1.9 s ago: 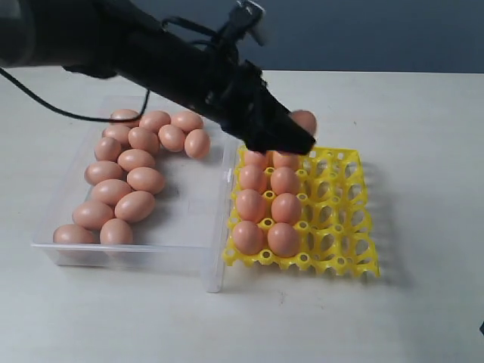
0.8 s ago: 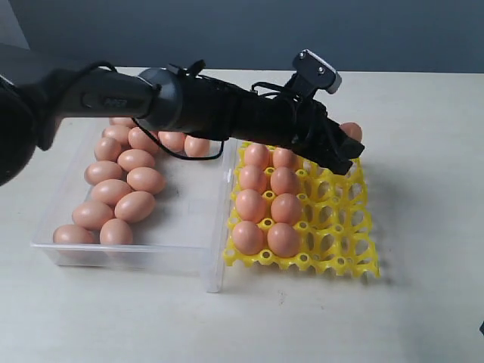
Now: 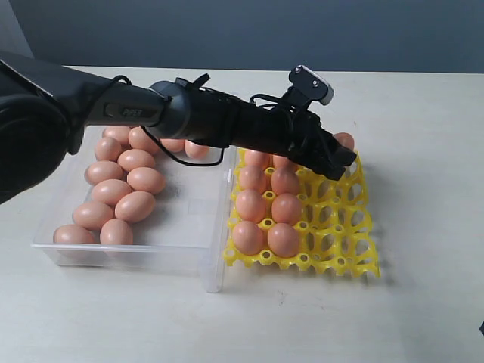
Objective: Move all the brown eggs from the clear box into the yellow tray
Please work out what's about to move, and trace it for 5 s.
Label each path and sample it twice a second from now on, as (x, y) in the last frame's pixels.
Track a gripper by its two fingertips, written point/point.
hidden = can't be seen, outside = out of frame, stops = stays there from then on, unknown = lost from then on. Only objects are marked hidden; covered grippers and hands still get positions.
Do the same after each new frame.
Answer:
brown egg: (340, 145) hidden (319, 162) (318, 162) (314, 158) (312, 155) (313, 152) (315, 150) stops
yellow egg tray: (301, 209) (301, 209) (301, 209) (301, 209) (303, 205) (306, 201) (309, 198) (311, 195) stops
robot's left gripper: (335, 144)/(354, 161) (327, 145)/(348, 166) (331, 113)/(353, 132) (353, 146)/(353, 147) (349, 167)/(349, 168) (335, 150)/(335, 150) (310, 138)/(310, 138) (305, 151)/(305, 151) (307, 147)/(307, 147) (353, 133)/(353, 133) (332, 146)/(332, 146)

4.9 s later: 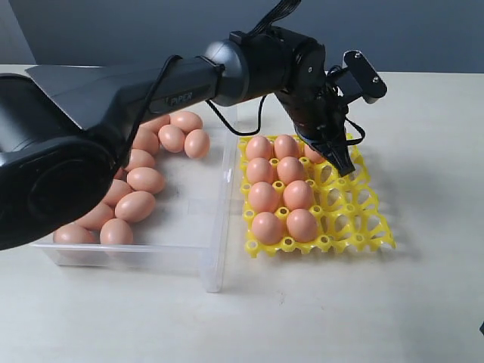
brown egg: (197, 144) (197, 144) (197, 144) (197, 144) (197, 144) (197, 144) (197, 144) (197, 144) (197, 144) (200, 128) (203, 109)
robot's left gripper: (333, 146)/(333, 146) (342, 129)/(342, 130) (333, 143)/(333, 143) (329, 121)/(329, 121) (314, 134)/(314, 134) (321, 114)/(321, 114) (241, 112)/(242, 112) (179, 110)/(194, 116) (189, 121)/(212, 134) (192, 133)/(215, 147) (196, 142)/(218, 155)

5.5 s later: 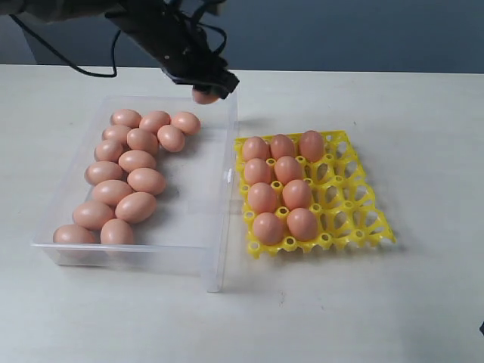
brown egg: (206, 90) (340, 91) (359, 121) (346, 137) (338, 145) stops
robot's left gripper: (207, 82)/(230, 95) (357, 79)/(381, 95) (352, 111)/(374, 128) (346, 122)/(367, 139) (342, 102)/(369, 122) (339, 98)/(339, 98) (321, 123)/(322, 123) (319, 131)/(319, 131) (303, 113)/(303, 113) (303, 136)/(303, 136) (237, 90)/(237, 90)

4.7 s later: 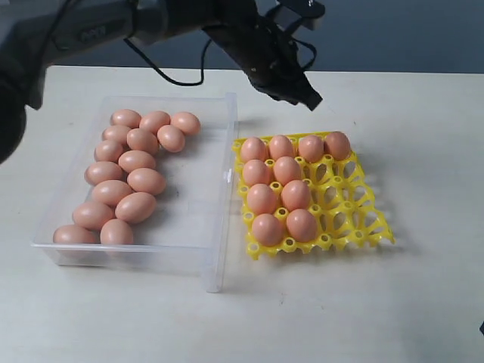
brown egg: (172, 138) (172, 138) (172, 138) (173, 139) (179, 142) (192, 123) (281, 104) (347, 124) (344, 141) hidden hidden
brown egg: (185, 123) (185, 123) (185, 123) (185, 123) hidden hidden (177, 129) stops
robot's left gripper: (296, 99)/(297, 99) (198, 99)/(198, 99) (162, 109)/(190, 116) (161, 134)/(189, 140) (174, 143)/(198, 149) (177, 113)/(201, 121) (289, 90)/(310, 103) (352, 112)/(372, 130) (338, 141)/(355, 162) (331, 149)/(347, 171) (330, 148)/(345, 170)

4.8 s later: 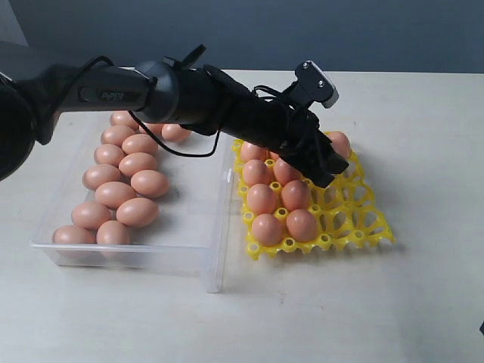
brown egg: (177, 129) (177, 129) (177, 129) (177, 129) (177, 129) (177, 129) (177, 129) (177, 129) (178, 130) (185, 110) (259, 89)
robot's left gripper: (330, 148)/(346, 170) (328, 146)/(347, 172) (347, 124)/(355, 134) (358, 164)/(358, 164) (342, 163)/(342, 163) (343, 148)/(343, 148) (239, 73)/(239, 73) (166, 94)/(182, 103) (168, 114)/(192, 127) (176, 131)/(195, 144) (259, 64)/(278, 78)

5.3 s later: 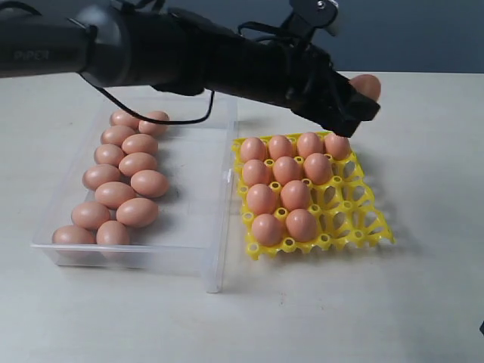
brown egg: (362, 90) (359, 115) (355, 140) (352, 165) (351, 166) (351, 166) (350, 166) (350, 166) hidden hidden hidden
robot's left gripper: (354, 92)/(376, 113) (363, 147)/(381, 168) (353, 145)/(371, 166) (350, 142)/(372, 167) (385, 118)/(387, 119) (391, 166)/(391, 166) (385, 177)/(385, 178) (379, 166)/(379, 166) (386, 184)/(386, 184) (365, 175)/(366, 175) (364, 167)/(364, 168)

